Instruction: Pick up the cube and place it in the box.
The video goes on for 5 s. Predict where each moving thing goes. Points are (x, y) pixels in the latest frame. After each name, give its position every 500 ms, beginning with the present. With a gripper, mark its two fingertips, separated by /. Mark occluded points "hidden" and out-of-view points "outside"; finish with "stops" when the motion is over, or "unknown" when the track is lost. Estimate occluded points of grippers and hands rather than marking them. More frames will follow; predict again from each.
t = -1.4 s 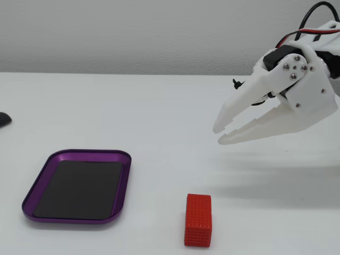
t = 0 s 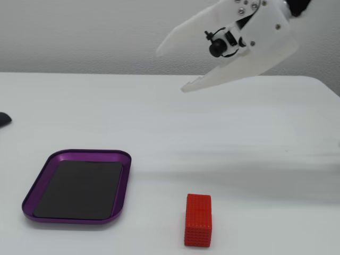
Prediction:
red block: (198, 220) (198, 220) (198, 220) (198, 220) (198, 220) (197, 220) (197, 220) (209, 218) (141, 126) (92, 131) (84, 157)
white robot gripper: (157, 54)/(182, 90) (117, 155)/(197, 176) (163, 201)/(236, 210) (160, 220)/(235, 228) (156, 228)/(231, 238) (154, 212)/(217, 219) (161, 222)/(218, 229) (190, 236)/(223, 227) (120, 130)/(148, 146) (73, 135)/(99, 152) (64, 162)/(91, 177)

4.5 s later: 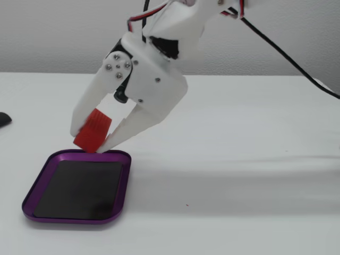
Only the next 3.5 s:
red block: (92, 131) (84, 157) (97, 164) (90, 170) (86, 174) stops
white robot gripper: (73, 135)/(99, 152) (64, 162)/(91, 177) (79, 171)/(105, 183) (61, 141)/(100, 159) (70, 96)/(117, 122) (133, 87)/(177, 114) (173, 122)/(211, 148) (185, 73)/(208, 113)

